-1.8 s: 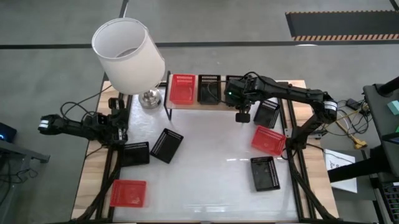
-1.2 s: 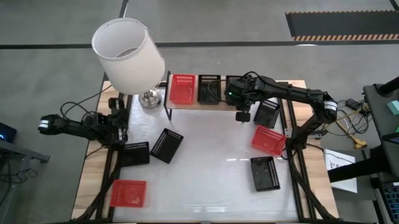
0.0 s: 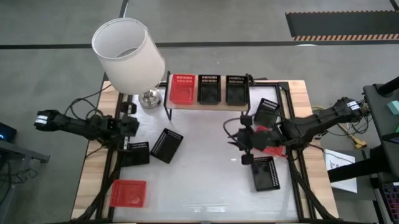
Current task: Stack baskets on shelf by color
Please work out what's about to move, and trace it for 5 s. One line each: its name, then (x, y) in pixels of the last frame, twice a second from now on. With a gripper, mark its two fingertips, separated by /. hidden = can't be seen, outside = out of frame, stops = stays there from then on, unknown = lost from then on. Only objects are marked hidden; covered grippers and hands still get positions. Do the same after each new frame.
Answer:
black plastic basket: (167, 146) (167, 146) (167, 146) (167, 146) (167, 146) (167, 146) (173, 147) (189, 141) (201, 117) (204, 89) (207, 86)
robot's left gripper: (141, 124)/(141, 124) (173, 138)/(173, 138) (189, 153)/(189, 153) (165, 158)/(165, 158) (163, 157)/(162, 159) (166, 161)/(163, 165) (167, 162)/(167, 162) (187, 159)/(187, 159) (201, 138)/(201, 138) (203, 106)/(203, 106) (207, 96)/(207, 96)
robot's right gripper: (228, 141)/(227, 138) (225, 148)/(225, 146) (226, 138)/(226, 138) (227, 140)/(226, 139) (227, 140)/(227, 140) (227, 141)/(227, 140) (227, 141)/(227, 141) (230, 140)/(230, 140) (235, 140)/(235, 140) stops

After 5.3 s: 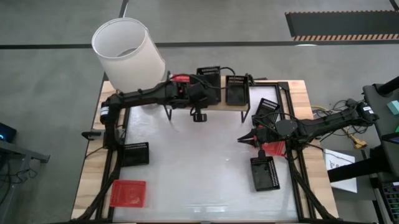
robot's left gripper: (209, 97)/(209, 97) (210, 98)/(210, 98) (210, 97)/(210, 98) (207, 97)/(207, 101) (199, 123)/(199, 127) (185, 119)/(186, 123) (184, 119)/(184, 124) (184, 119)/(184, 124) (184, 119)/(184, 124) (184, 119)/(184, 124) (180, 140)/(179, 144)
robot's right gripper: (237, 141)/(237, 141) (237, 141)/(237, 141) (237, 141)/(237, 141) (237, 142)/(237, 141) (236, 131)/(236, 131) (224, 101)/(225, 100) (214, 81)/(214, 80) (214, 83)/(214, 82) (215, 81)/(215, 81) (217, 82)/(217, 82) (225, 129)/(225, 128)

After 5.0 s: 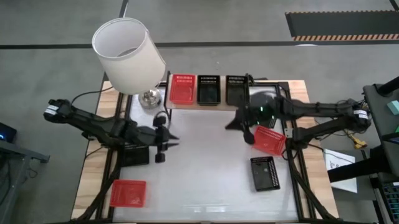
black plastic basket: (134, 154) (134, 154) (134, 154) (134, 154) (137, 147) (153, 148) (172, 138) (188, 115) (202, 89) (206, 86) (207, 87)
robot's left gripper: (180, 140)/(179, 144) (149, 153)/(151, 155) (149, 154)/(152, 157) (151, 151)/(156, 155) (153, 153)/(153, 154) (159, 164)/(159, 164) (179, 157)/(179, 157) (193, 132)/(193, 132) (205, 101)/(205, 101) (209, 97)/(209, 97) (211, 96)/(211, 98)
robot's right gripper: (225, 129)/(225, 128) (227, 144)/(227, 144) (227, 148)/(227, 148) (228, 150)/(228, 150) (228, 151)/(228, 150) (229, 151)/(228, 150) (232, 150)/(232, 150) (236, 149)/(236, 149) stops

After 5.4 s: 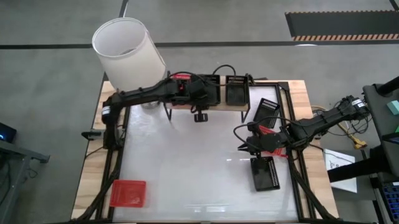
red plastic basket: (269, 141) (269, 141) (269, 141) (269, 141) (269, 141) (269, 141) (269, 141) (268, 141) (263, 139) (239, 144) (208, 142)
robot's left gripper: (210, 98)/(211, 101) (208, 132)/(207, 136) (192, 146)/(191, 150) (178, 139)/(177, 143) (166, 133)/(165, 137) (159, 129)/(159, 133) (160, 129)/(160, 133) (160, 129)/(160, 133) (160, 130)/(160, 134) (159, 130)/(158, 133) (148, 124)/(148, 128)
robot's right gripper: (238, 150)/(238, 149) (238, 149)/(237, 149) (235, 146)/(235, 146) (253, 145)/(253, 144) (254, 143)/(257, 142) (250, 145)/(257, 143) (249, 142)/(255, 141) (250, 143)/(254, 142) (250, 144)/(251, 144) (235, 152)/(236, 152) (214, 165)/(214, 164)

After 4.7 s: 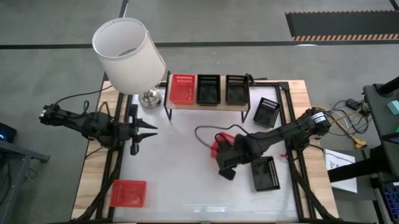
red plastic basket: (226, 148) (197, 138) (188, 103) (183, 83) (183, 83) (183, 85) (185, 88) stops
robot's left gripper: (155, 127)/(155, 131) (144, 123)/(145, 127) stops
robot's right gripper: (227, 159)/(228, 159) (206, 154)/(206, 154) (196, 117)/(196, 117) (190, 98)/(190, 98) (189, 98)/(189, 98) (190, 96)/(190, 96) (190, 98)/(191, 94) (194, 112)/(194, 110) (203, 122)/(203, 122) (185, 98)/(185, 98) (176, 93)/(176, 93)

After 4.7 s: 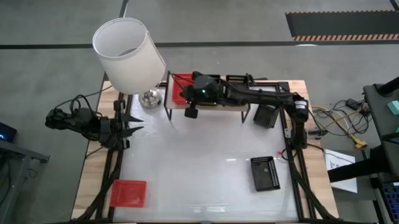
robot's right gripper: (180, 93)/(180, 93) (174, 94)/(174, 94) (171, 92)/(171, 92) (181, 116)/(181, 116) (213, 150)/(213, 150) (242, 184)/(242, 184) (265, 197)/(265, 197) (266, 190)/(266, 190) (267, 193)/(266, 187) (265, 192)/(264, 185) (265, 192)/(265, 192)

